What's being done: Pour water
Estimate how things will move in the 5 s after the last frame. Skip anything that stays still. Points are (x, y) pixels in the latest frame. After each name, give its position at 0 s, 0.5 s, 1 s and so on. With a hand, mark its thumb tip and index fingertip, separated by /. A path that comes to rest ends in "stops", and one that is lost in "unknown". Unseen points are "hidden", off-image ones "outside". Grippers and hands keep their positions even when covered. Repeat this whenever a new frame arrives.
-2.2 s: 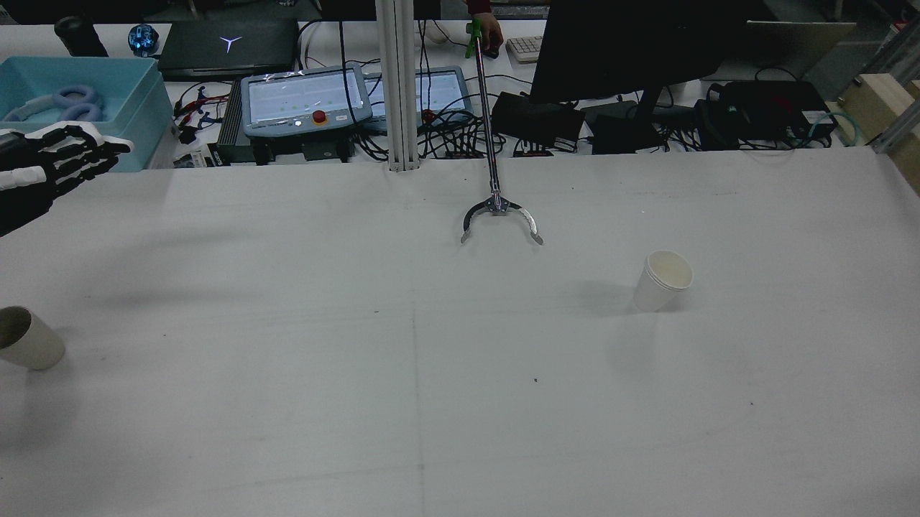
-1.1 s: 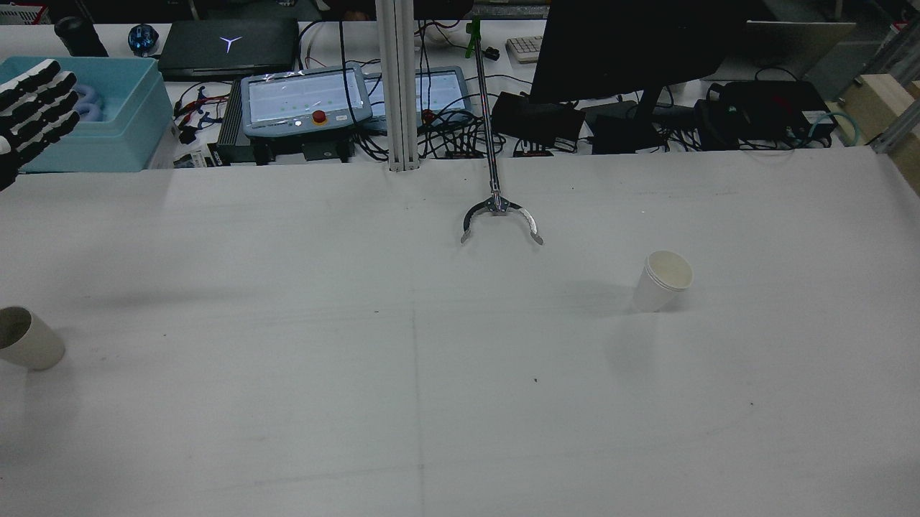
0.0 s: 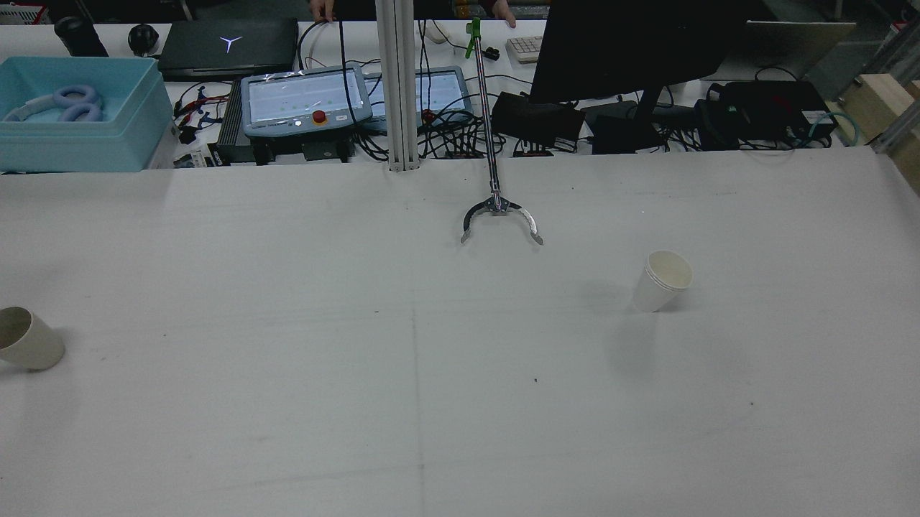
left robot hand: outside outside outside outside (13, 380)/(18, 273) (23, 374)/(28, 270) (28, 369)/(32, 270) (33, 366)/(46, 275) (34, 365)/(61, 286) (30, 366)/(61, 300) (26, 368)/(56, 314)
human hand on the right: (496, 16)/(513, 26) (484, 15)/(497, 23) (472, 15)/(480, 21) (467, 11)/(473, 17) outside outside outside outside outside outside outside
human hand on the left: (332, 14)/(326, 22) outside outside (333, 7)/(326, 14) (359, 11)/(354, 18) outside outside outside outside outside outside

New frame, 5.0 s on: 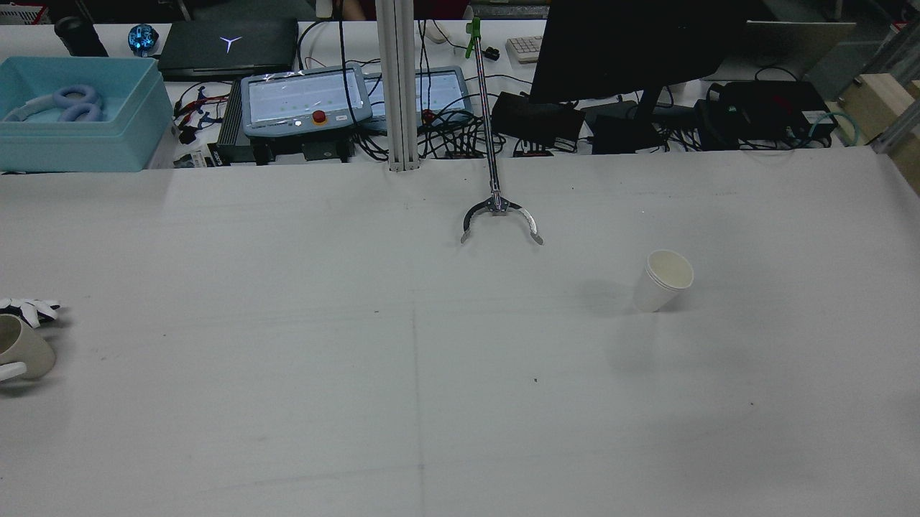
beige paper cup: (16, 346) (14, 344) (25, 323) (40, 297) (39, 274) (31, 272) (24, 270) (21, 272) (13, 280) (3, 290) (0, 297)
left robot hand: (26, 368)/(56, 314) (25, 363)/(54, 323) (38, 342)/(63, 303) (55, 313)/(69, 275) (53, 291)/(66, 252) (44, 288)/(57, 250) (36, 286)/(49, 248) (33, 287)/(46, 248) (24, 293)/(38, 254) (13, 301)/(28, 261) (6, 306)/(22, 267)
right robot hand: outside outside outside (885, 112)/(893, 53) (824, 156)/(836, 89) (789, 194)/(796, 130) (757, 229)/(759, 171) (727, 259)/(729, 192) (690, 276)/(695, 204) (652, 286)/(661, 213) (648, 289)/(658, 215)

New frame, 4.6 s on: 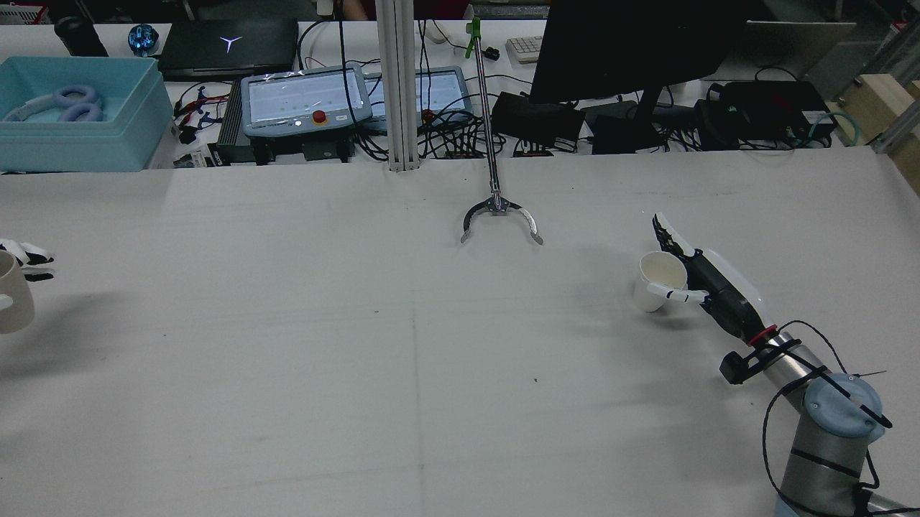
right robot hand: (648, 287)/(657, 214) (648, 290)/(658, 215) (669, 296)/(677, 224) (667, 299)/(678, 226) (664, 301)/(678, 227) (670, 297)/(685, 223) (679, 291)/(695, 218) (668, 282)/(683, 209) (651, 276)/(667, 203) (643, 281)/(659, 206) (643, 281)/(657, 207)

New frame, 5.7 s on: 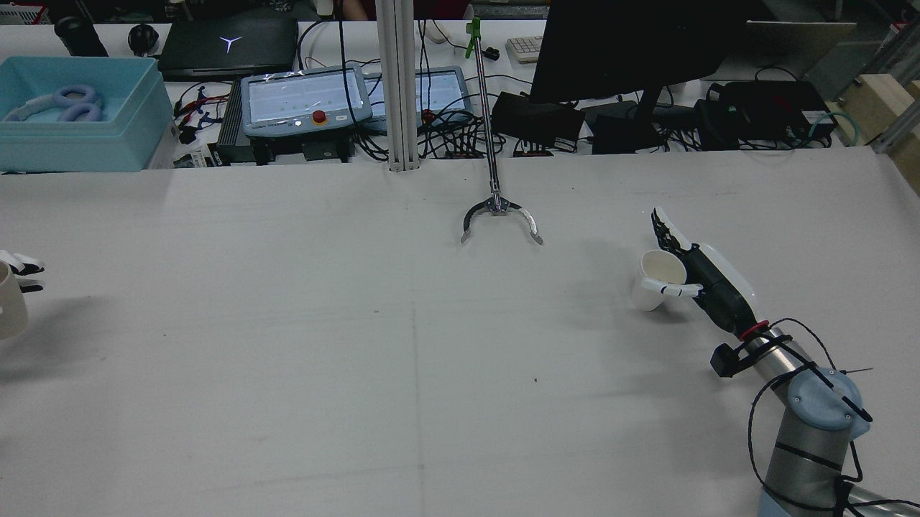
beige paper cup: (0, 300) (0, 300) (0, 300) (0, 300) (0, 300) (8, 296) (27, 287) (46, 278) (130, 281) (282, 299) (391, 297)
white paper cup: (657, 279) (656, 280) (653, 280) (653, 279) (654, 278) (653, 253) (643, 200) (633, 147) (629, 112) (632, 97) (597, 93)
left robot hand: (1, 309)/(22, 267) (0, 309)/(22, 268) (0, 309)/(20, 269) (0, 309)/(20, 269) (0, 309)/(20, 269) (11, 306)/(31, 265) (35, 299)/(55, 256) (59, 292)/(80, 247) (145, 299)/(165, 254) (296, 322)/(315, 277) (407, 322)/(424, 280)
right robot hand: (643, 281)/(655, 208) (640, 290)/(653, 217) (637, 293)/(650, 218) (638, 290)/(640, 230) (644, 289)/(636, 242) (647, 268)/(633, 224) (634, 218)/(620, 173) (622, 168)/(607, 121) (616, 136)/(602, 87) (618, 125)/(603, 71) (580, 125)/(566, 69)

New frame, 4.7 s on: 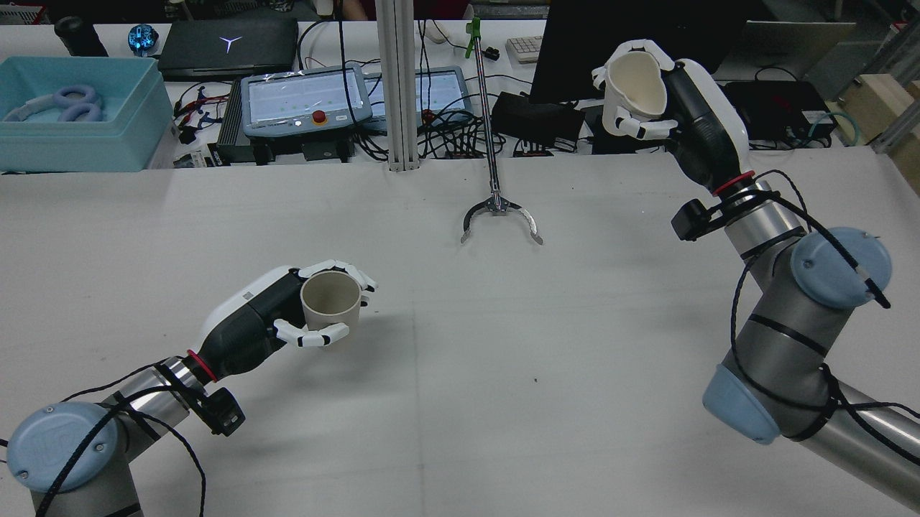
beige paper cup: (332, 304) (395, 296) (405, 293) (404, 292) (404, 286) (402, 279) (395, 271) (380, 260) (266, 248) (104, 245) hidden
white paper cup: (632, 92) (577, 105) (513, 143) (491, 158) (474, 176) (471, 185) (505, 158) (536, 129) (606, 87) (676, 99) (678, 170)
left robot hand: (346, 329)/(365, 284) (411, 320)/(428, 278) (421, 315)/(437, 273) (421, 311)/(437, 270) (421, 305)/(436, 265) (419, 299)/(434, 258) (412, 291)/(428, 248) (396, 278)/(411, 237) (283, 260)/(299, 222) (120, 255)/(138, 217) outside
right robot hand: (618, 121)/(604, 66) (560, 138)/(545, 79) (500, 180)/(481, 109) (482, 202)/(459, 120) (470, 224)/(442, 135) (471, 236)/(436, 141) (506, 206)/(469, 118) (534, 174)/(499, 91) (596, 127)/(563, 49) (664, 128)/(641, 50) (679, 144)/(667, 77)
human hand on the right: outside outside outside outside outside outside (472, 14)/(483, 22) (478, 32)/(496, 44) (475, 32)/(488, 40) stops

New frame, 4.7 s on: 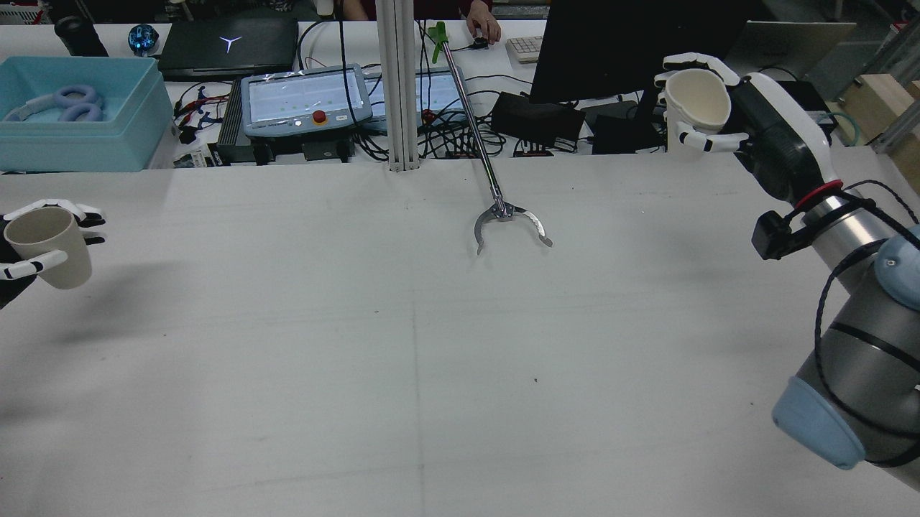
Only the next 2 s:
white paper cup: (696, 112) (669, 200) (651, 282) (671, 341) (692, 401)
right robot hand: (684, 136)/(666, 60) (676, 147)/(668, 85) (669, 160)/(671, 108) (674, 179)/(674, 126) (678, 198)/(678, 143)

